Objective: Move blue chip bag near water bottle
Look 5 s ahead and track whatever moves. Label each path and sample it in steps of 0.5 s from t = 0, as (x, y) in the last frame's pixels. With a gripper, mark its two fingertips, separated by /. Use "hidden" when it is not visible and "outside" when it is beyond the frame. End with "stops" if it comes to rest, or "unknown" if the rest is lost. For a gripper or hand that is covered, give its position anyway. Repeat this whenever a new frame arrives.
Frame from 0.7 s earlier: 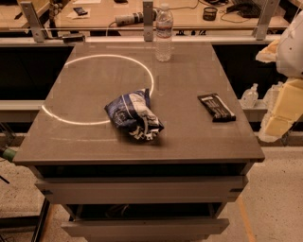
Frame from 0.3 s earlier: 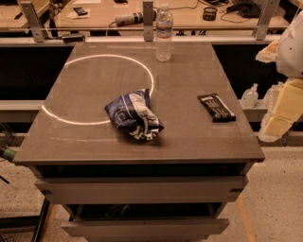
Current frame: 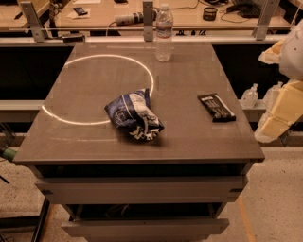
blue chip bag: (134, 114) (134, 114) (134, 114) (134, 114) (134, 114) (134, 114) (134, 114) (136, 107) (137, 101) (148, 87) (178, 62)
robot gripper with yellow fingers: (261, 138)/(260, 58) (217, 154)/(229, 78) (178, 156)/(195, 82) (145, 151)/(164, 78) (134, 145)/(153, 77) (133, 143)/(151, 80) (137, 143)/(152, 91) (143, 130)/(154, 94) (149, 116)/(155, 96) (162, 98)/(164, 90) (189, 70)/(192, 65)

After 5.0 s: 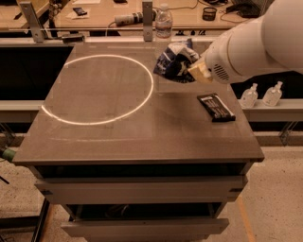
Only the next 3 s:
blue chip bag: (178, 62) (196, 43) (214, 24) (212, 27) (209, 30) (205, 35) (195, 45)
robot gripper with yellow fingers: (189, 70)/(192, 65) (207, 49)/(210, 43) (226, 27)/(228, 22) (222, 28)/(223, 22) (217, 28)/(219, 23) (211, 33)/(212, 28) (202, 44)/(204, 39)

